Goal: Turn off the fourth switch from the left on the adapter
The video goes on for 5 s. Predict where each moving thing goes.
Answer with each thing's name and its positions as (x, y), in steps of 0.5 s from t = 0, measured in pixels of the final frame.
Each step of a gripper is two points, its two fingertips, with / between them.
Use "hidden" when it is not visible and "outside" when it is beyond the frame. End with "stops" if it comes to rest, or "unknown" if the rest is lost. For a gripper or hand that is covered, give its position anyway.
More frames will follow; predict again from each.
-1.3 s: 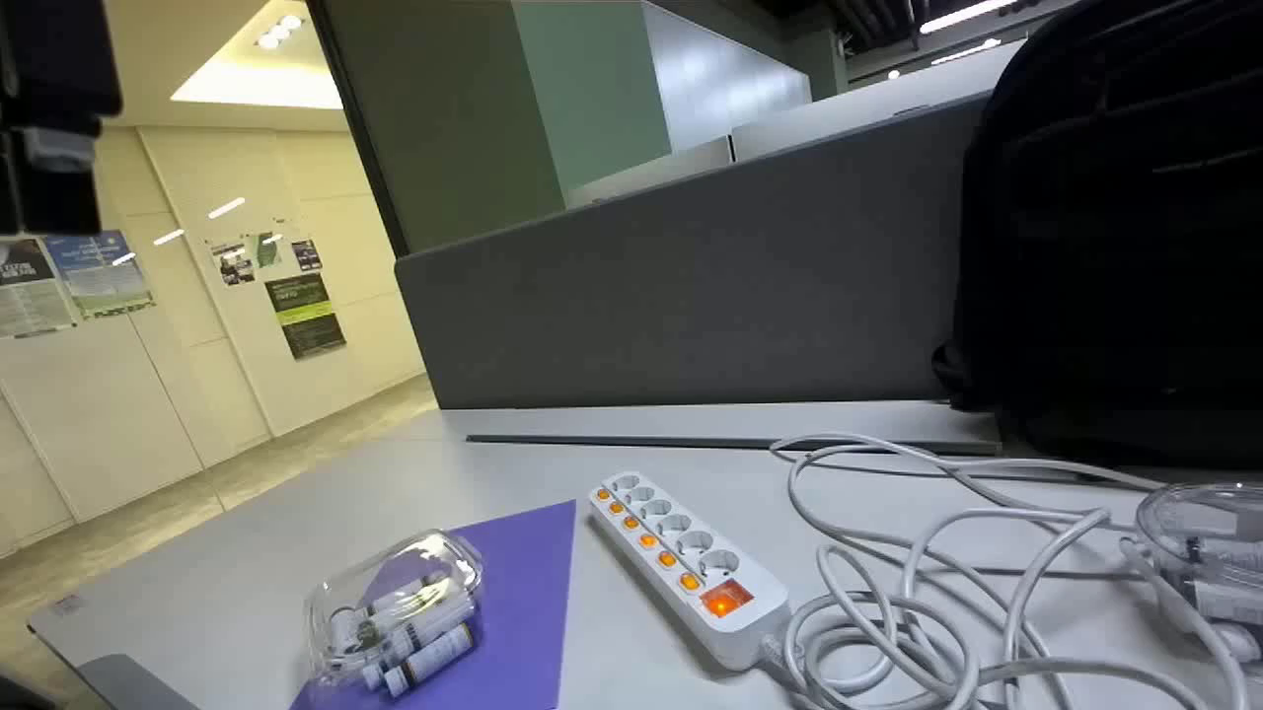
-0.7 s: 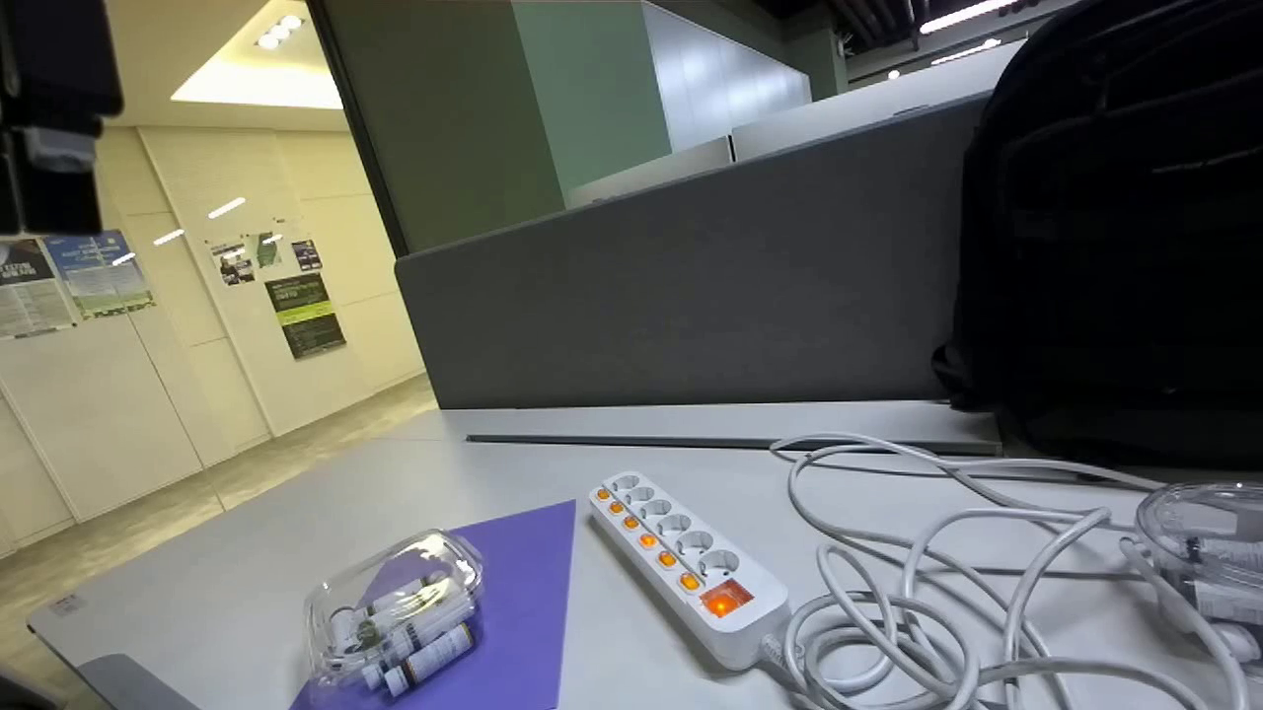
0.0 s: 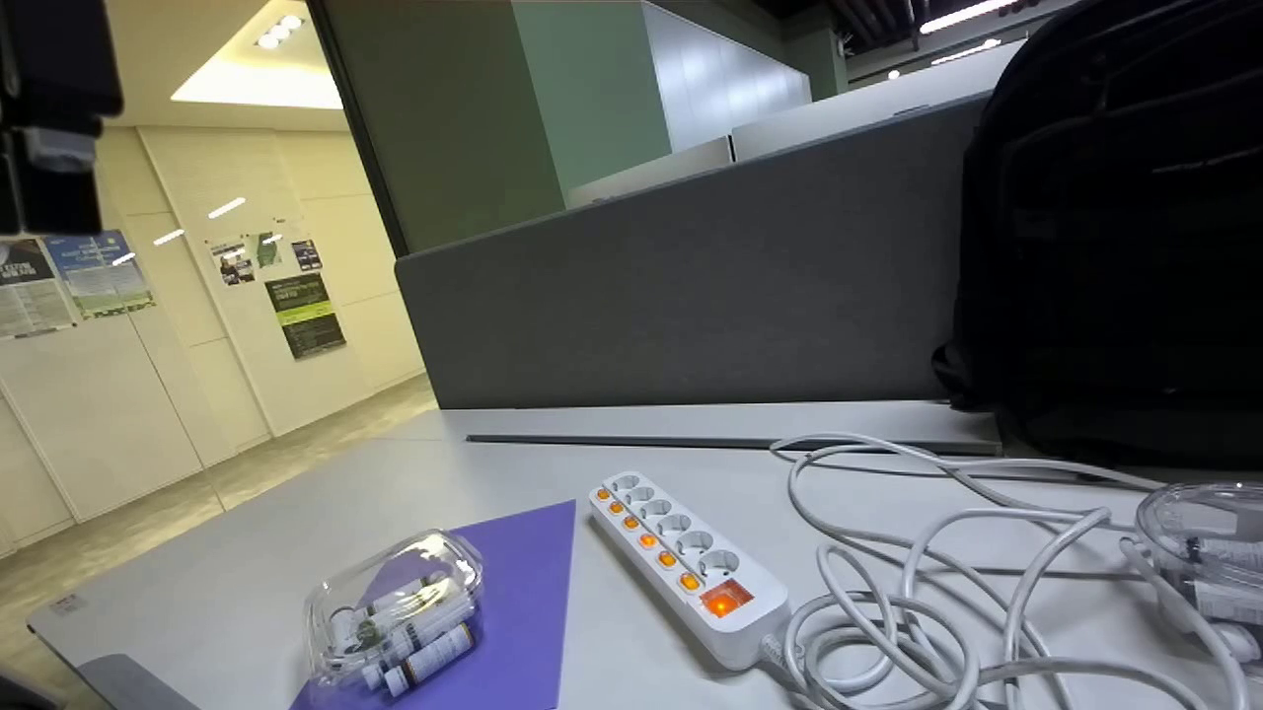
black robot gripper: (4, 231)/(63, 231) (4, 231)/(63, 231) (34, 229)/(102, 228) (179, 233)/(262, 230) (420, 264)/(509, 259) (535, 319)/(611, 320) (606, 385)/(645, 390) (639, 441)/(649, 439) (643, 464)/(651, 462) (655, 494)/(663, 492) (648, 512)/(656, 510)

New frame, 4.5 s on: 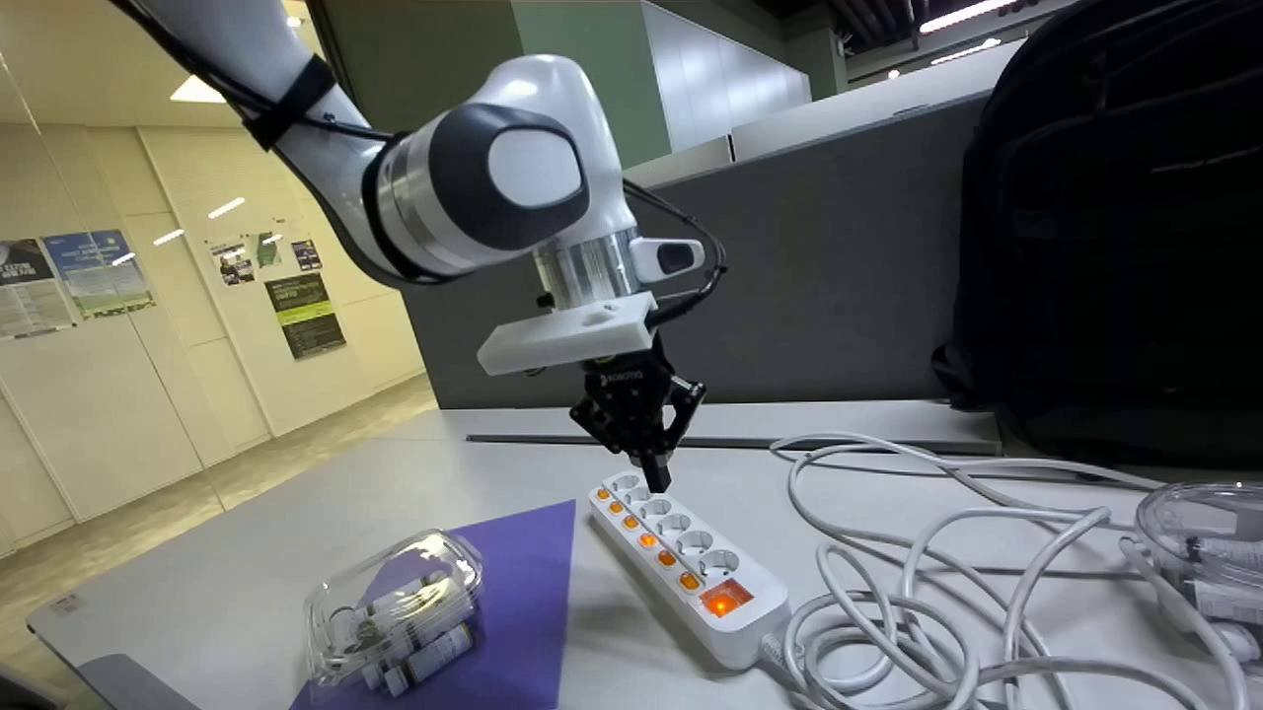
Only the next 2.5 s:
black robot gripper: (655, 493)/(663, 491) (649, 511)/(657, 509) (644, 528)/(652, 526) (647, 536)/(655, 534) stops

